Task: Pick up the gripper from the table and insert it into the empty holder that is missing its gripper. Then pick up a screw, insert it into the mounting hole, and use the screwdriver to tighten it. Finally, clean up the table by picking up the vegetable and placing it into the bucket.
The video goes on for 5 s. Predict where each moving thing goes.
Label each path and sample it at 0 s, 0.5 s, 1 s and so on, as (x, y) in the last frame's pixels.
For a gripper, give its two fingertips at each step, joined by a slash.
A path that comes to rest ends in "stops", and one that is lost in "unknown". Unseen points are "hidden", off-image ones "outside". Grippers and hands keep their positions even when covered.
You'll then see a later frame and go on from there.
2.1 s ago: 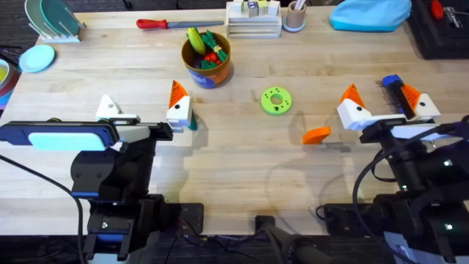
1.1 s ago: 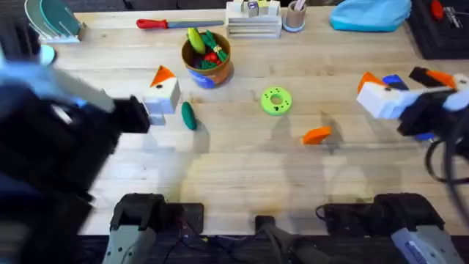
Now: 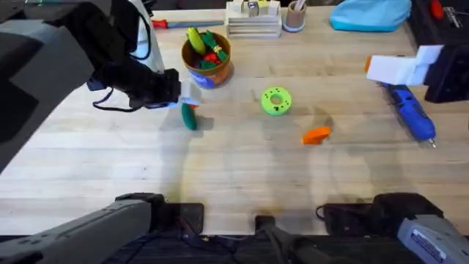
left gripper: (172, 83)/(199, 106) (175, 57)/(233, 87) (156, 33)/(247, 48) (152, 27)/(243, 41) (156, 24)/(245, 51) (165, 71)/(243, 104) (188, 92)/(250, 125) (192, 96)/(250, 128) stops
right gripper: (367, 64)/(409, 59) (367, 64)/(409, 59) (367, 64)/(409, 59) (367, 64)/(409, 59) (367, 64)/(409, 59) (367, 64)/(409, 59) (367, 64)/(409, 59) (367, 64)/(409, 59) (367, 64)/(409, 59) (342, 101)/(376, 84) (319, 133)/(347, 104)

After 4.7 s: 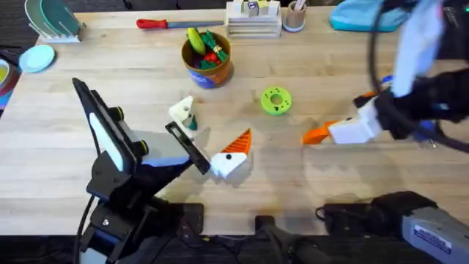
orange gripper finger: (317, 135) (317, 135) (316, 134) (316, 132) (315, 131) (315, 121) (326, 56) (272, 76) (221, 104) (221, 109) (218, 109)
right gripper: (325, 125)/(354, 100) (315, 138)/(343, 106) (315, 137)/(336, 113) (314, 136)/(329, 121) (314, 136)/(322, 128) (314, 124)/(322, 116) (329, 61)/(332, 53) (276, 76)/(280, 78) (225, 99)/(231, 110) (224, 102)/(229, 114) (222, 102)/(228, 114)

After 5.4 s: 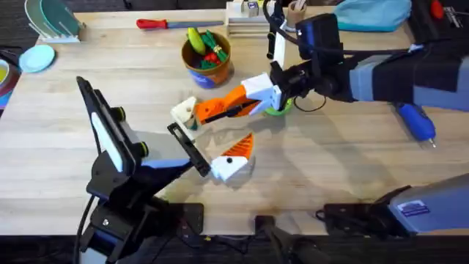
orange gripper finger: (216, 109) (210, 115) (209, 113) (206, 111) (205, 110) (206, 110) (208, 111) (213, 116) stops
left gripper: (195, 97)/(253, 133) (198, 97)/(254, 136) (200, 99)/(255, 138) (197, 99)/(253, 134) (196, 99)/(252, 134) (205, 100)/(253, 135) (225, 101)/(254, 137) (230, 102)/(258, 146) (233, 102)/(259, 149) stops
right gripper: (221, 101)/(227, 114) (213, 106)/(219, 120) (210, 104)/(217, 117) (204, 101)/(212, 114) (202, 100)/(209, 114) (201, 100)/(209, 114) (201, 101)/(210, 115) (205, 99)/(216, 116) (206, 98)/(219, 116) (214, 92)/(226, 109) (218, 99)/(226, 116)

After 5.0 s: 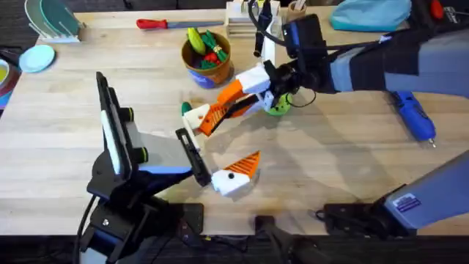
orange gripper finger: (214, 117) (214, 117) (213, 117) (210, 112) (204, 105) (194, 103) (187, 103) (195, 105) (202, 109) (213, 117) (217, 120)
left gripper: (234, 103)/(259, 150) (233, 103)/(259, 150) (232, 102)/(259, 149) (227, 97)/(256, 143) (220, 89)/(251, 131) (208, 87)/(243, 121) (201, 87)/(238, 114) (213, 93)/(246, 123) (222, 100)/(251, 132) (234, 111)/(259, 148) (239, 117)/(261, 156)
right gripper: (218, 99)/(226, 116) (218, 102)/(224, 115) (217, 104)/(223, 115) (214, 99)/(220, 110) (208, 92)/(215, 104) (195, 91)/(202, 103) (183, 89)/(191, 103) (185, 86)/(202, 104) (192, 78)/(213, 94) (228, 41)/(241, 60) (251, 77)/(266, 79)

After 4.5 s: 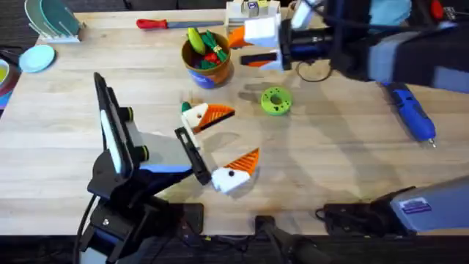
orange gripper finger: (213, 117) (217, 120) (221, 123) stops
left gripper: (234, 111)/(259, 148) (239, 117)/(261, 156) (243, 122)/(263, 163) stops
right gripper: (228, 41)/(241, 60) (251, 77)/(266, 79) (270, 108)/(285, 95) (271, 113)/(282, 102) (273, 112)/(280, 104) (272, 110)/(279, 103) (272, 108)/(277, 103) (263, 109)/(267, 105) (240, 114)/(244, 110) (217, 119)/(221, 114) (203, 122)/(208, 117)

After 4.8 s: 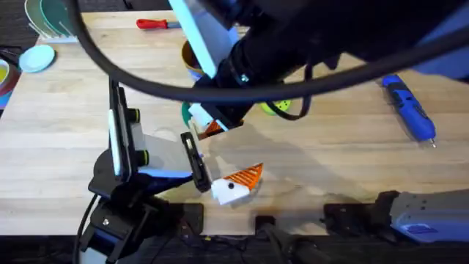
left gripper: (243, 122)/(263, 163) (244, 122)/(263, 163) (244, 122)/(263, 163) (244, 123)/(264, 164) (243, 124)/(263, 164) (243, 123)/(263, 163) (243, 123)/(263, 162) (243, 123)/(263, 162) (243, 123)/(263, 163) (243, 123)/(263, 163) (245, 130)/(258, 155)
right gripper: (203, 122)/(207, 117) (204, 122)/(208, 118) (204, 122)/(209, 118) (205, 125)/(209, 120) (205, 126)/(210, 122) (205, 126)/(209, 121) (204, 125)/(209, 120) (197, 131)/(215, 115) (193, 117)/(219, 95) (257, 77)/(293, 58) (304, 108)/(343, 82)

